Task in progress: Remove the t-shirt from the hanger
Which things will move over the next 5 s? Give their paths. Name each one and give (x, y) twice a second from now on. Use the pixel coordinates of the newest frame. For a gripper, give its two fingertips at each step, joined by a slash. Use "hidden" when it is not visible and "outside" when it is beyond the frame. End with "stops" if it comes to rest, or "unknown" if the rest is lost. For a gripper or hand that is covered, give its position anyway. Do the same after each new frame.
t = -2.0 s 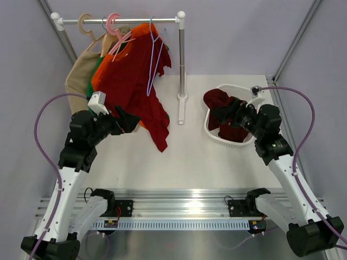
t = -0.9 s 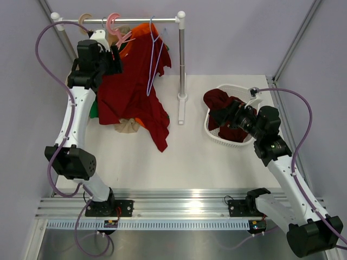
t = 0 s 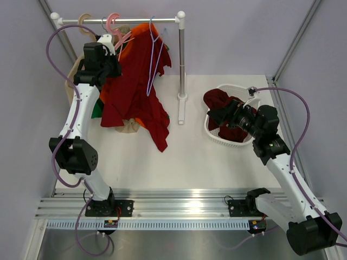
dark red t-shirt: (138, 90) (141, 92) (143, 95) (140, 110) (140, 133) (138, 138) (137, 143) (141, 140) (146, 142) (147, 142) (150, 140)
pink wire hanger: (126, 55) (128, 56) (131, 62) (124, 89) (128, 123) (130, 131) (132, 132) (131, 131) (145, 129) (145, 129) (149, 127)
robot's left gripper: (120, 69)/(121, 69) (122, 66)/(122, 66) (127, 75)/(127, 75) (120, 102)/(120, 102) (123, 140)/(123, 140) (126, 149)/(126, 149) (127, 149)/(127, 149) (127, 149)/(130, 150) (120, 135)/(128, 138) (133, 120)/(139, 121) (141, 119)/(144, 119)
robot's right gripper: (209, 112)/(219, 113) (206, 113)/(217, 113) (205, 114)/(215, 114) (197, 115)/(205, 114) (153, 114)/(162, 113) (129, 126)/(138, 124) (123, 134)/(131, 133) (120, 135)/(120, 135) (135, 135)/(135, 135) stops

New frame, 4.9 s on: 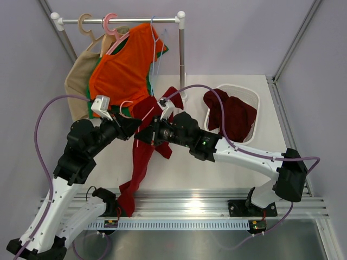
dark red t-shirt: (149, 141) (152, 139) (155, 139) (152, 139) (144, 146) (145, 150) (151, 140) (149, 157) (168, 138) (253, 93) (252, 81)
pink wire hanger: (147, 127) (151, 127) (153, 127) (149, 130) (140, 138) (142, 138) (132, 133) (147, 111) (142, 94) (132, 118) (133, 127)
robot's left gripper: (140, 120)/(141, 120) (148, 121)/(149, 121) (151, 118)/(151, 118) (145, 122)/(145, 122) (133, 131)/(133, 131) (137, 132)/(137, 132) (121, 127)/(121, 127) (139, 103)/(139, 103) (134, 86)/(134, 86) (125, 119)/(125, 119) (128, 121)/(128, 121)
robot's right gripper: (136, 136)/(136, 136) (139, 137)/(139, 137) (143, 139)/(152, 136) (166, 130)/(173, 124) (178, 117)/(189, 105) (179, 107)/(179, 107) (211, 92)/(211, 92) (169, 134)/(169, 134) (193, 93)/(193, 93) outside outside

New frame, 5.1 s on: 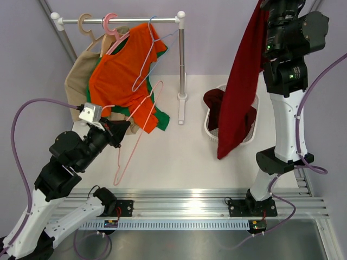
dark red t-shirt: (243, 81) (248, 55) (252, 78) (237, 89) (230, 103) (228, 111) (227, 116) stops
pink wire hanger: (133, 128) (134, 128) (130, 120) (131, 121) (131, 122) (131, 123) (131, 124) (131, 125) (130, 125) (128, 121) (122, 107)
robot's left gripper: (129, 121)/(129, 121) (131, 121)/(131, 121) (125, 114)/(125, 114) (128, 113)/(128, 113) (128, 115)/(128, 115) (127, 115)/(127, 115) (128, 117)/(128, 117) (127, 118)/(127, 118) (127, 117)/(127, 117) (126, 116)/(126, 116) (121, 104)/(121, 104)
robot's right gripper: outside outside outside (252, 13)/(252, 13) (259, 10)/(259, 10) (248, 73)/(248, 73) (250, 108)/(250, 108) (247, 97)/(259, 102) (223, 97)/(223, 97) (228, 116)/(228, 116) (227, 116)/(228, 116)

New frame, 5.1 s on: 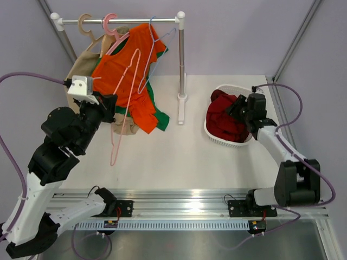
pink wire hanger: (120, 103) (120, 89) (125, 78) (131, 67) (135, 61) (142, 58) (144, 53) (143, 52) (141, 55) (138, 57) (138, 55)
robot's left gripper: (116, 95)/(116, 95) (114, 75)/(114, 75) (126, 57)/(126, 57) (131, 56)/(131, 56) (136, 46)/(136, 46) (143, 45)/(143, 45) (139, 38)/(139, 38) (143, 40)/(143, 40) (138, 44)/(151, 44) (127, 43)/(146, 43) (117, 61)/(138, 63)
robot's right gripper: (226, 109)/(232, 113) (229, 99)/(241, 104) (224, 100)/(235, 105) (218, 102)/(229, 105) (215, 102)/(227, 105) (212, 104)/(223, 106) (211, 104)/(223, 106) (211, 104)/(222, 106) (211, 104)/(223, 106) (212, 104)/(226, 106) (217, 101)/(231, 103)

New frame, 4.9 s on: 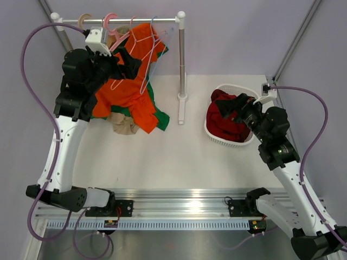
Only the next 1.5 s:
robot's left gripper: (119, 58)/(140, 60) (108, 99)/(128, 104) (99, 142)/(118, 144) (94, 143)/(114, 143)
robot's right gripper: (217, 100)/(231, 102) (218, 101)/(232, 103) (229, 111)/(244, 111) (226, 115)/(241, 116)

